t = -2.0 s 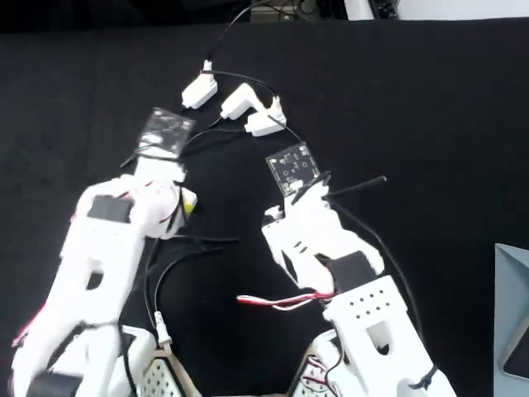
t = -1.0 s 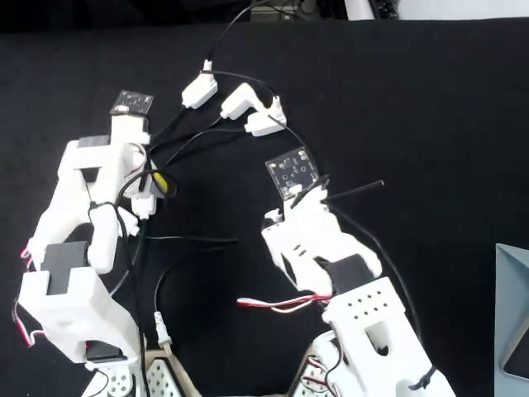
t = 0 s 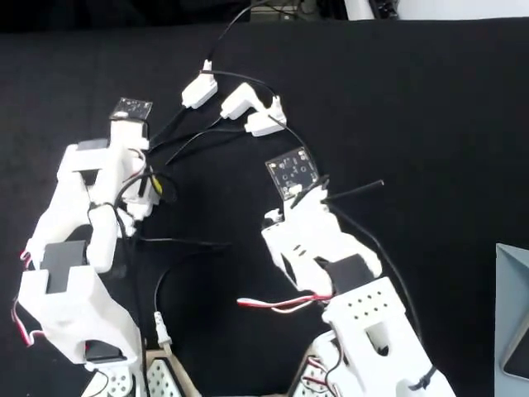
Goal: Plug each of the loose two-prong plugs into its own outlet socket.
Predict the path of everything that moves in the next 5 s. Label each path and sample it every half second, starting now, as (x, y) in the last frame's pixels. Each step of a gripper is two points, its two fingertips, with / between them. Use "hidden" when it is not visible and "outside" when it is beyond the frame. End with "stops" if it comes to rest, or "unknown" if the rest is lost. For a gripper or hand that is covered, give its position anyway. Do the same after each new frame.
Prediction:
white outlet socket with black cord: (141, 203) (185, 215) (209, 227) (207, 221) (208, 221) (209, 220) (210, 216) (211, 216) (219, 218) stops
white outlet socket with black cord: (115, 218) (106, 217) (104, 217) (104, 217) (104, 217) (104, 217) (104, 217) (104, 217) (104, 217) (104, 217) hidden
left gripper: (155, 198)/(131, 194) (199, 216)/(177, 204) (228, 227)/(205, 212) (231, 218)/(205, 204) (239, 212)/(212, 200) (229, 203)/(211, 196) (224, 228)/(208, 220) (225, 226)/(212, 220) (229, 232)/(217, 224) (225, 224)/(214, 217) (181, 205)/(171, 202)
right gripper: (277, 219)/(289, 213) (309, 214)/(322, 211) (316, 213)/(329, 210) (316, 213)/(329, 210) (316, 213)/(329, 210) (311, 215)/(324, 210) (307, 216)/(320, 212) (307, 216)/(320, 212) (311, 215)/(324, 211) (313, 213)/(326, 209) (296, 209)/(309, 204)

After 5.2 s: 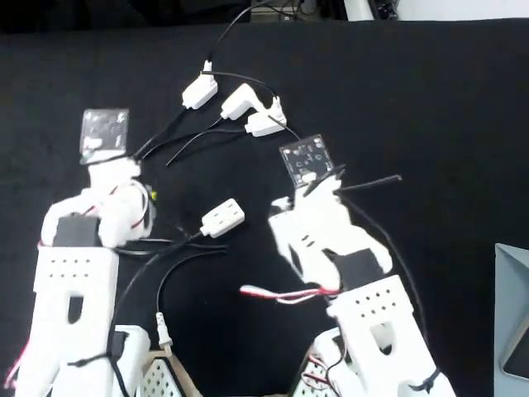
white outlet socket with black cord: (222, 218) (222, 218) (222, 218) (222, 218) (222, 218) (224, 220) (224, 219) (241, 190) (270, 156) (291, 147) (298, 149)
left gripper: (154, 197)/(145, 196) (126, 207)/(118, 207) (122, 208)/(114, 208) (122, 208)/(113, 208) stops
right gripper: (284, 208)/(297, 202) (241, 208)/(253, 200) (227, 216)/(238, 206) (228, 214)/(239, 204) (231, 209)/(242, 200) (229, 217)/(240, 207) (226, 219)/(237, 209) (245, 191)/(256, 180) (276, 158)/(287, 147) (299, 147)/(314, 137) (285, 170)/(305, 158)

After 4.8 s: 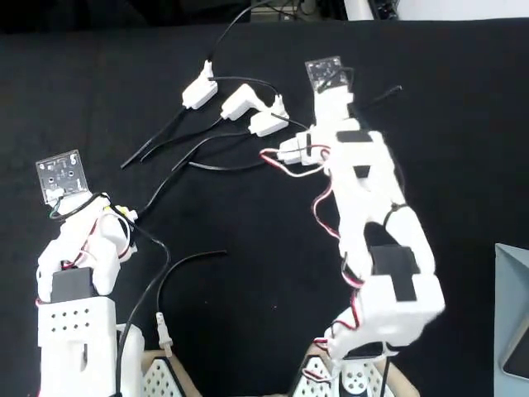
white two-prong plug with black cord: (163, 332) (163, 332) (163, 332) (163, 332) (158, 329) (196, 235) (220, 226) stops
left gripper: (122, 208)/(113, 208) (112, 208)/(103, 208) (103, 208)/(93, 208) stops
right gripper: (307, 146)/(328, 136) (252, 204)/(269, 191) (198, 262)/(211, 246) (203, 264)/(210, 246) (203, 256)/(207, 249) (269, 187)/(276, 179) (291, 200)/(305, 190) (242, 210)/(263, 208) (214, 220)/(238, 222) (210, 224)/(228, 227) (211, 222)/(226, 224)

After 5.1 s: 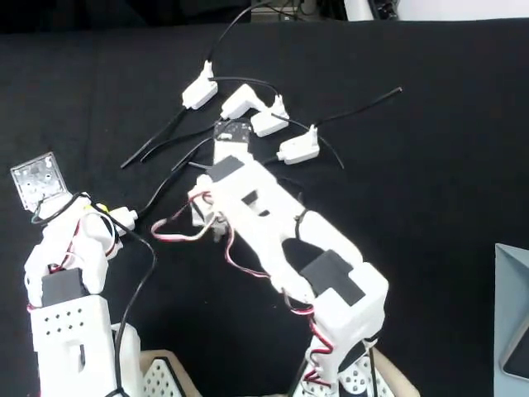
white two-prong plug with black cord: (219, 223) (225, 223) hidden hidden hidden hidden (212, 235) (214, 235) (217, 241) (220, 246) (225, 244)
left gripper: (103, 208)/(93, 208) (103, 208)/(93, 208) (139, 215)/(130, 214) (169, 222)/(161, 219) (181, 217)/(174, 213) (183, 198)/(176, 197) (187, 197)/(181, 196) (168, 190)/(162, 189) (183, 195)/(177, 194) (198, 201)/(191, 198) (147, 195)/(141, 196)
right gripper: (212, 221)/(226, 223) (217, 222)/(232, 221) (211, 243)/(225, 236) (206, 254)/(218, 243) (203, 252)/(216, 241) (204, 251)/(216, 239) (206, 244)/(218, 233) (205, 242)/(219, 228) (206, 247)/(219, 232) (207, 252)/(218, 237) (213, 250)/(224, 234)

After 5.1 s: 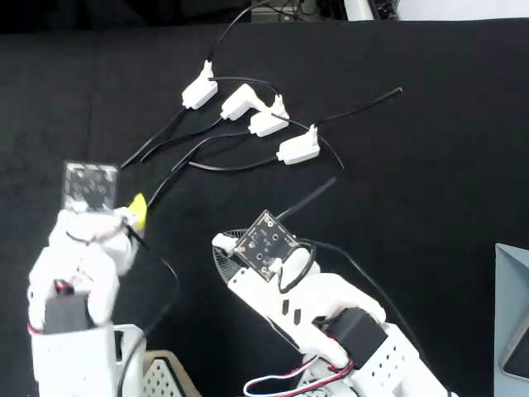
white outlet socket with black cord: (113, 224) (114, 225) (115, 226) (118, 221) (154, 223) (188, 230) (187, 233) (181, 232) (177, 226) (174, 222) (173, 219)
left gripper: (141, 194)/(135, 196) (132, 214)/(120, 208) (126, 222)/(111, 209) (127, 230)/(113, 209) (165, 228)/(149, 210) (202, 230)/(182, 216) (201, 232)/(182, 218) (193, 236)/(176, 219) (190, 229)/(172, 214) (189, 224)/(169, 209) (189, 222)/(168, 207)

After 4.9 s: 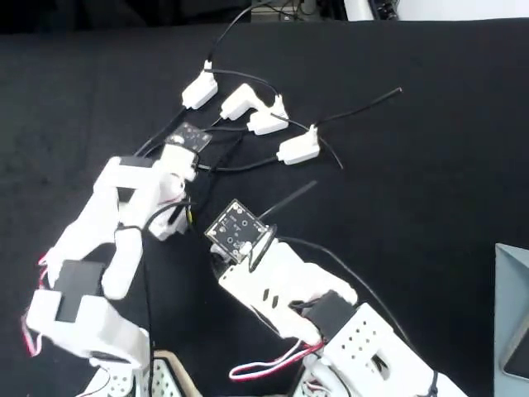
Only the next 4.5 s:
white outlet socket with black cord: (173, 219) (180, 221) (202, 234) (191, 237) (178, 231) (178, 231) hidden hidden hidden hidden
white two-prong plug with black cord: (221, 248) (223, 246) (231, 241) (231, 241) (226, 241) (215, 244) hidden hidden hidden hidden
left gripper: (189, 222)/(168, 207) (195, 223)/(175, 209) (215, 236)/(196, 221) (203, 235)/(183, 222) (170, 217)/(152, 209) (123, 206)/(109, 202) (90, 235)/(81, 236) (86, 244)/(77, 246) stops
right gripper: (212, 255)/(224, 241) (215, 253)/(226, 239) (222, 247)/(234, 234) (222, 247)/(234, 234) (218, 248)/(230, 235) (208, 250)/(219, 237) (175, 243)/(184, 229) stops

